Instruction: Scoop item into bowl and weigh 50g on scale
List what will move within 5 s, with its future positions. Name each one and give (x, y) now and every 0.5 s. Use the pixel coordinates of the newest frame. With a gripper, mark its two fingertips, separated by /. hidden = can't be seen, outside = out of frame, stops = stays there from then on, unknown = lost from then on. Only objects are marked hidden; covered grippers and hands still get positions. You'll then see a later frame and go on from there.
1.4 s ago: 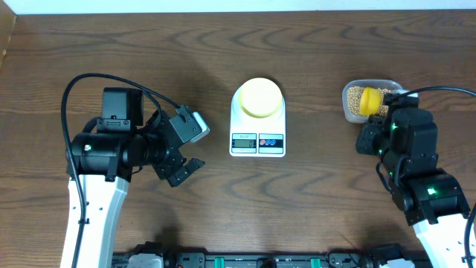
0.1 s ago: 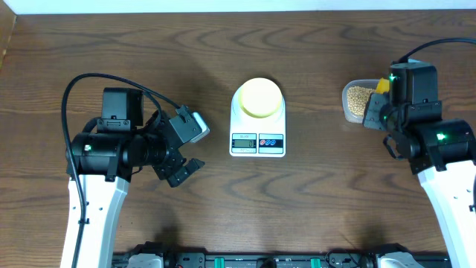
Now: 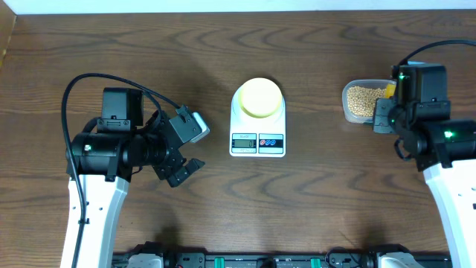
yellow scoop: (391, 92) (387, 94) (383, 95) (379, 97) (382, 98) (384, 100) (386, 103) (389, 106) (394, 106) (394, 105) (394, 101)
robot's right gripper: (392, 107)/(392, 107) (391, 110)/(391, 110) (388, 99)/(388, 99) (378, 103)/(378, 103) (378, 109)/(378, 109) (382, 114)/(382, 114) (375, 125)/(375, 125) (384, 126)/(384, 126) (393, 123)/(393, 123) (399, 121)/(399, 121) (396, 118)/(396, 118)

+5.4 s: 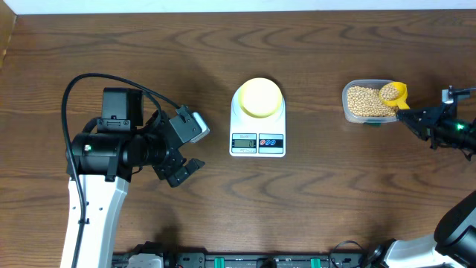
yellow scoop: (395, 96) (364, 87) (333, 78) (303, 72) (279, 78) (269, 83) (267, 85) (265, 85) (261, 84) (307, 78) (389, 70)
robot's right gripper: (398, 113)/(398, 113) (392, 106)/(392, 106) (354, 89)/(354, 89) (313, 92)/(313, 92) (291, 98)/(291, 98) (281, 103)/(281, 103) (280, 104)/(280, 104) (278, 106)/(278, 106) (280, 100)/(280, 100) (285, 93)/(285, 93) (389, 98)/(389, 98)

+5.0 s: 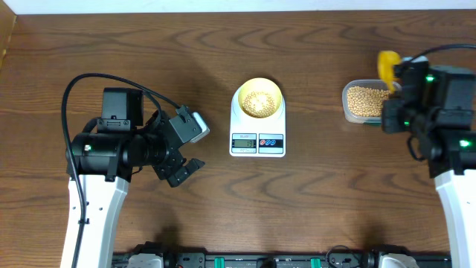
yellow scoop: (389, 70) (390, 103) (382, 102) (379, 103) (375, 103) (375, 103) (379, 103) (384, 103) (381, 90) (356, 79) (299, 69)
robot's right gripper: (389, 98)/(389, 98) (392, 124)/(392, 124) (384, 119)/(384, 119) (382, 125)/(382, 125) (373, 123)/(373, 123) (368, 129)/(368, 129) (369, 126)/(369, 126) (381, 122)/(381, 122) (381, 114)/(381, 114) (361, 92)/(361, 92) (303, 92)/(303, 92)

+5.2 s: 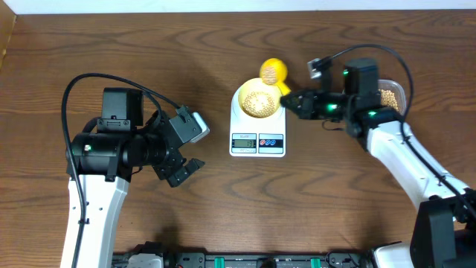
yellow scoop: (275, 74) (261, 80) (263, 87) (265, 91) (264, 89) (276, 87) (349, 94) (383, 103) (390, 91) (389, 91) (386, 96)
robot's right gripper: (279, 101)/(279, 101) (268, 106)/(268, 106) (268, 110)/(268, 110) (275, 118)/(275, 118) (283, 112)/(283, 112) (285, 101)/(285, 101) (362, 97)/(362, 97) (390, 132)/(390, 132) (392, 113)/(392, 113) (398, 125)/(398, 125) (390, 119)/(390, 119)

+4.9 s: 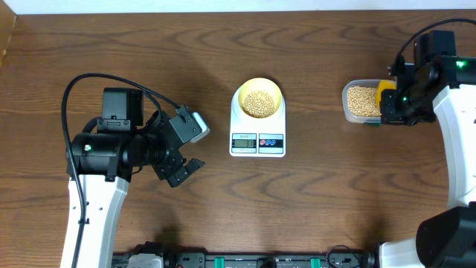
yellow scoop: (387, 95) (384, 100) (381, 100) (377, 100) (375, 100) (374, 100) (374, 100) (380, 104) (386, 105) (388, 100) (375, 89)
robot's right gripper: (389, 118)/(389, 118) (383, 124)/(383, 124) (387, 116)/(387, 116) (385, 117)/(385, 117) (370, 117)/(370, 117) (367, 115)/(367, 115) (374, 115)/(374, 115) (382, 128)/(382, 128) (392, 127)/(392, 127) (391, 120)/(391, 120) (380, 110)/(380, 110)

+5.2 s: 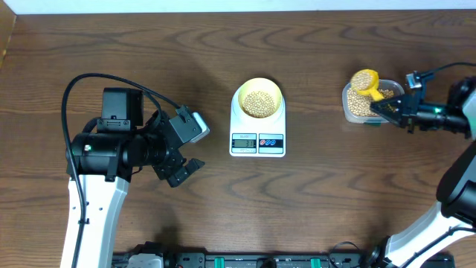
yellow scoop: (367, 84) (329, 79) (293, 77) (268, 90) (264, 91) (260, 92) (261, 92) (265, 93) stops
robot's right gripper: (370, 106)/(370, 106) (335, 102)/(335, 102) (303, 99)/(303, 99) (279, 111)/(279, 111) (273, 116)/(273, 116) (271, 110)/(271, 110) (272, 110)/(272, 110) (275, 115)/(275, 115) (278, 114)/(278, 114) (275, 113)/(275, 113) (278, 110)/(278, 110)

